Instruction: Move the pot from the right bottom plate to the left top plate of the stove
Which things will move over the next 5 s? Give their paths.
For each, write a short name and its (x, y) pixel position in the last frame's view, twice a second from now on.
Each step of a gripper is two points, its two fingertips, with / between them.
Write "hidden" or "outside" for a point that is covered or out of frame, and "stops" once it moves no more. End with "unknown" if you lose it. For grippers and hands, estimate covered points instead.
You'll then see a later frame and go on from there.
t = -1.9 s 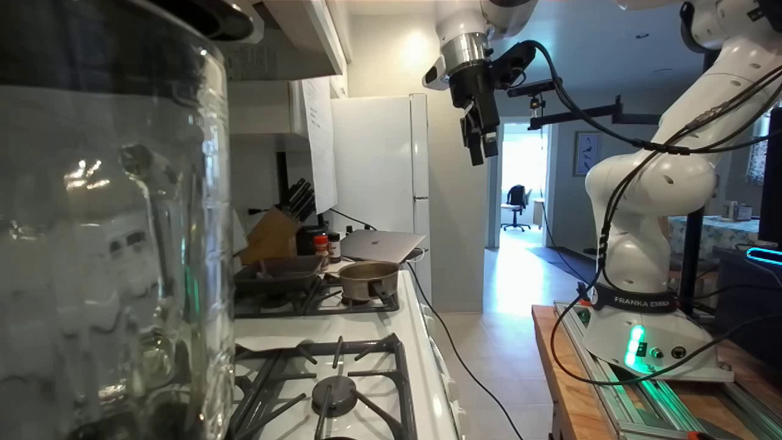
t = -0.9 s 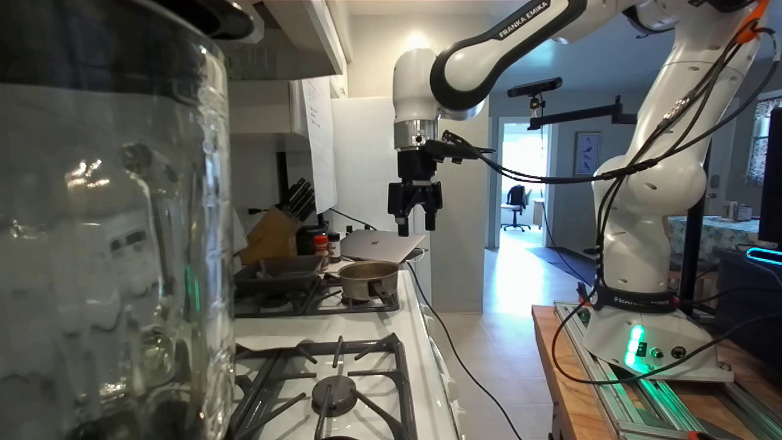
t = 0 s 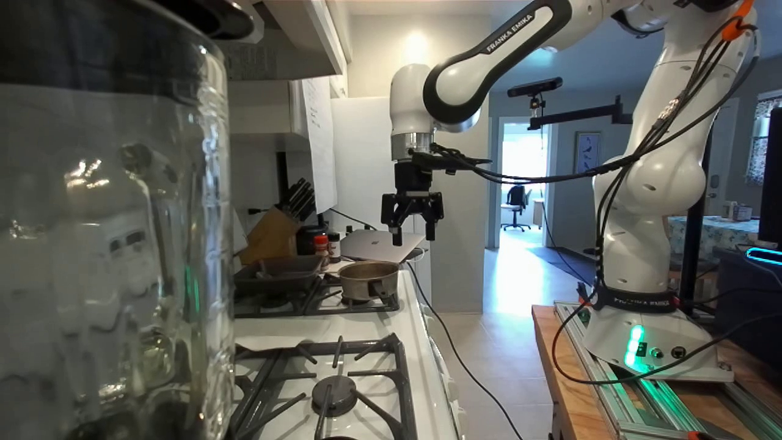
metal saucepan with black handle: (369, 281) (369, 281) (369, 281) (369, 281) (369, 281) (369, 281) (366, 279) (353, 272) (339, 266) (316, 276) (292, 285)
gripper: (429, 240)/(398, 245) (422, 259)/(388, 262) (418, 276)/(381, 277) (412, 280)/(376, 282) (402, 285)/(372, 287) (395, 290)/(372, 293) (385, 292)/(376, 293) (379, 287)/(371, 288) (384, 267)/(377, 268) (373, 254)/(370, 256) (351, 270)/(350, 274)

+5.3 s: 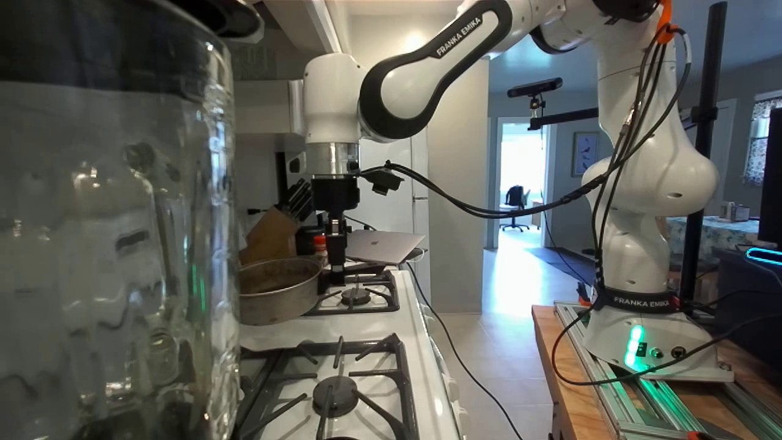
metal saucepan with black handle: (280, 290) (282, 291) (282, 295) (262, 301) (231, 312) (204, 330) (189, 344) (184, 353) stops
gripper: (338, 279)/(338, 283) (339, 280)/(339, 284) (340, 283)/(340, 287) (327, 288)/(327, 293) (296, 302)/(295, 307) (282, 324)/(281, 330) (273, 334)/(271, 341) (269, 342)/(268, 349) (268, 341)/(266, 351) (256, 305)/(248, 328) (302, 267)/(282, 284)

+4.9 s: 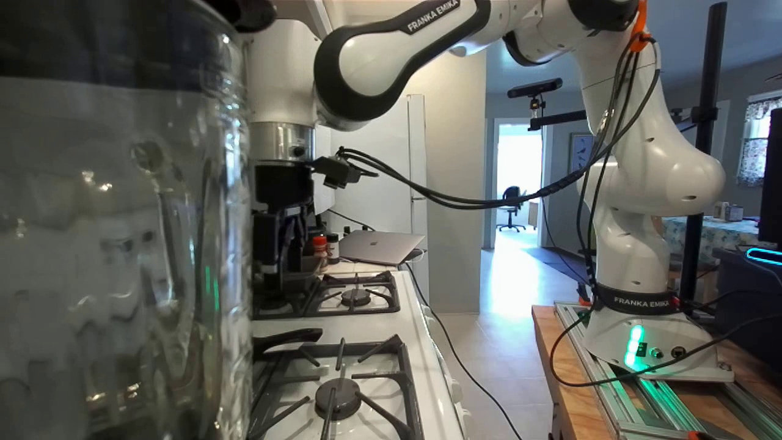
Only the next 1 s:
gripper: (293, 270)/(272, 289) (354, 231)/(345, 241) (389, 191)/(402, 199)

